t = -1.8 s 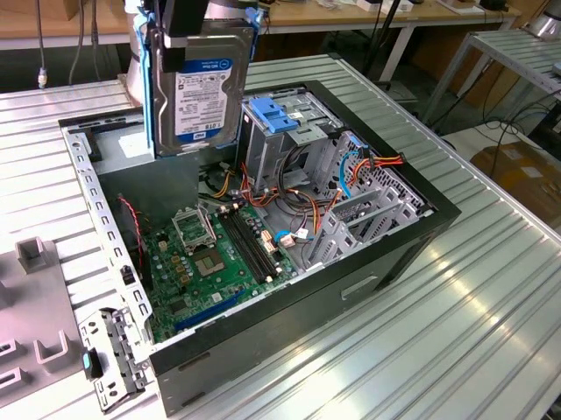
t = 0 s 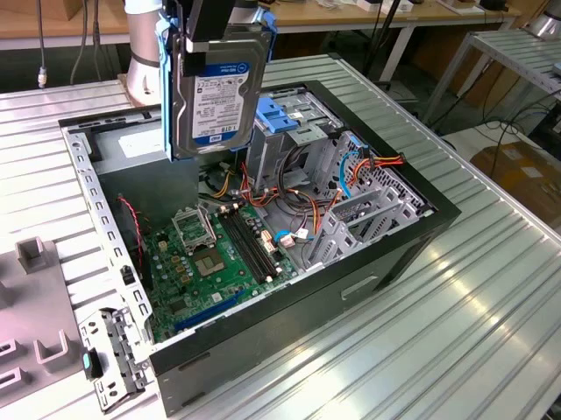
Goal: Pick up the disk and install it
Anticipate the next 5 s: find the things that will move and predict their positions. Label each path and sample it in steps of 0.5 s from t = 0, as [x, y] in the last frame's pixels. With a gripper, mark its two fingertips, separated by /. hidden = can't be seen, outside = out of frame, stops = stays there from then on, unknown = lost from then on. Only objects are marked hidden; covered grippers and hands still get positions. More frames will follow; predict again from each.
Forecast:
hard disk in blue caddy: [217, 92] [219, 94] [220, 96] [222, 99] [223, 100] [225, 102] [227, 105] [233, 108] [238, 111] [243, 118] [247, 125]
gripper: [182, 59]/[193, 73] [184, 61]/[195, 75] [186, 63]/[197, 78] [187, 64]/[198, 80] [189, 66]/[200, 82] [190, 69]/[202, 84] [192, 71]/[204, 87] [197, 77]/[208, 93] [202, 80]/[214, 96] [209, 82]/[221, 98] [213, 88]/[225, 104]

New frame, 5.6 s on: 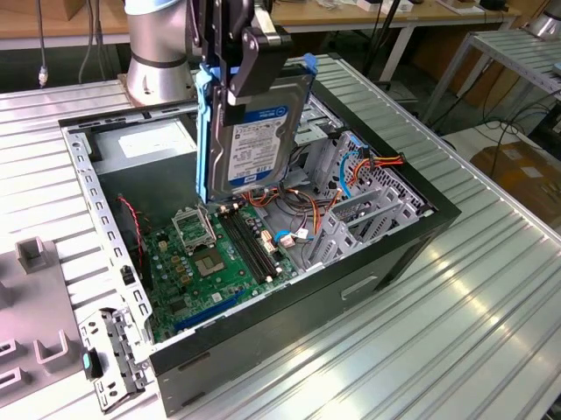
hard disk in blue caddy: [252, 134] [264, 136] [276, 138] [288, 139] [301, 143] [312, 149] [322, 151] [332, 151] [337, 155] [343, 158] [352, 157]
gripper: [220, 103]/[233, 120] [235, 106]/[248, 123] [259, 102]/[272, 118] [267, 104]/[280, 120] [275, 113]/[289, 129] [285, 121]/[300, 139] [300, 120]/[315, 136] [310, 119]/[325, 135] [315, 125]/[330, 141] [320, 129]/[335, 145] [329, 128]/[344, 145]

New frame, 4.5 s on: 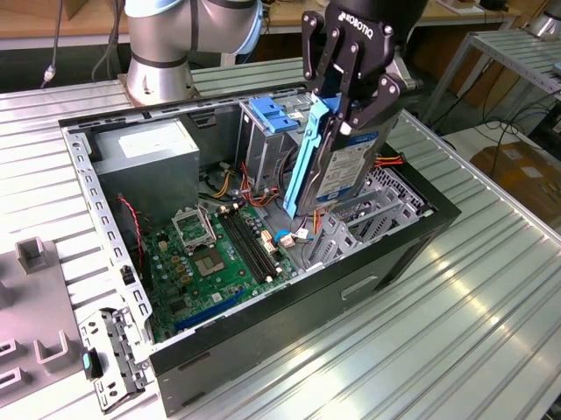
hard disk in blue caddy: [343, 158] [352, 157] [360, 154] [369, 152] [378, 151] [383, 154] [384, 154] [384, 154] [386, 156] stops
gripper: [320, 129]/[335, 145] [329, 128]/[344, 145] [339, 127]/[354, 142] [349, 125]/[364, 140] [358, 123]/[374, 138] [365, 124]/[380, 139] [366, 126]/[381, 141] [366, 127]/[382, 141] [368, 128]/[383, 143] stops

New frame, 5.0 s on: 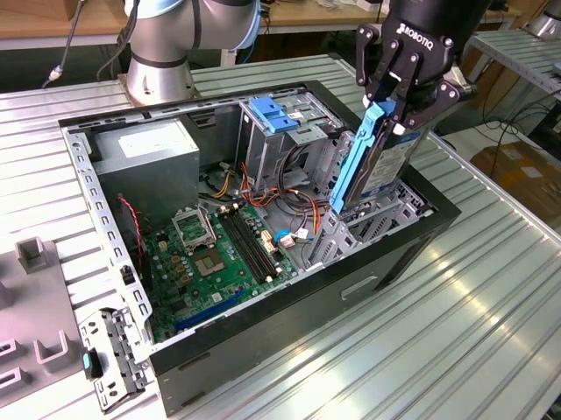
hard disk in blue caddy: [387, 157] [388, 160] [388, 163] [386, 167] [385, 170] [384, 174] [381, 180] [377, 187] [373, 195] [364, 211] [352, 229]
gripper: [370, 129]/[386, 144] [373, 132]/[389, 147] [372, 135]/[388, 149] [372, 137]/[387, 151] [372, 138]/[388, 153] [370, 142]/[386, 157] [368, 153]/[383, 168] [365, 163]/[380, 178] [362, 171]/[376, 186] [359, 178]/[373, 193] [358, 181]/[372, 196]

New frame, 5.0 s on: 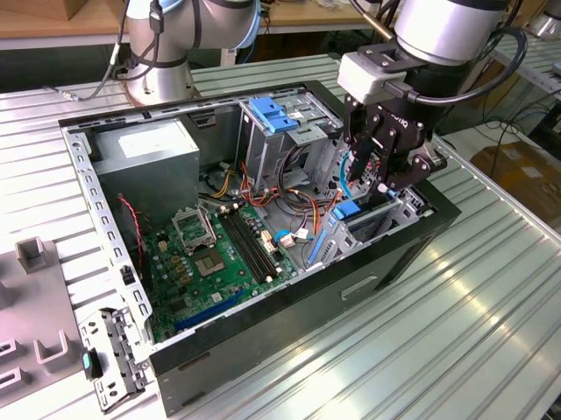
gripper: [358, 181]/[372, 196] [357, 179]/[374, 197] [361, 185]/[368, 192] [365, 188]/[365, 188] [365, 188]/[365, 188] [365, 188]/[365, 188] [365, 188]/[365, 188] [371, 186]/[371, 186] [378, 183]/[378, 183] [388, 179]/[388, 180] [392, 178]/[392, 178]

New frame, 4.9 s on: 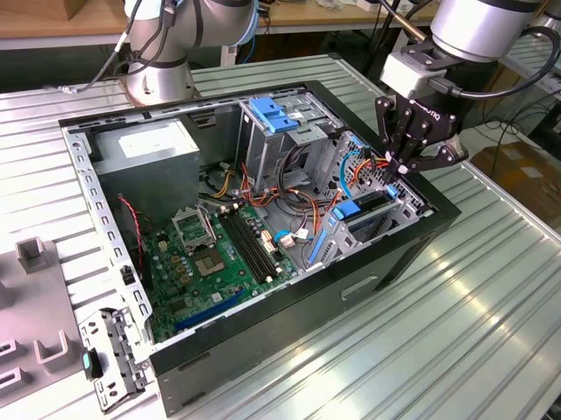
gripper: [392, 178]/[392, 178] [392, 178]/[392, 178] [392, 178]/[392, 178] [392, 178]/[392, 178] [392, 178]/[392, 178] [392, 178]/[392, 178] [392, 177]/[392, 178] [393, 177]/[393, 177] [396, 174]/[397, 174] [399, 170]/[399, 170] [399, 167]/[400, 167]

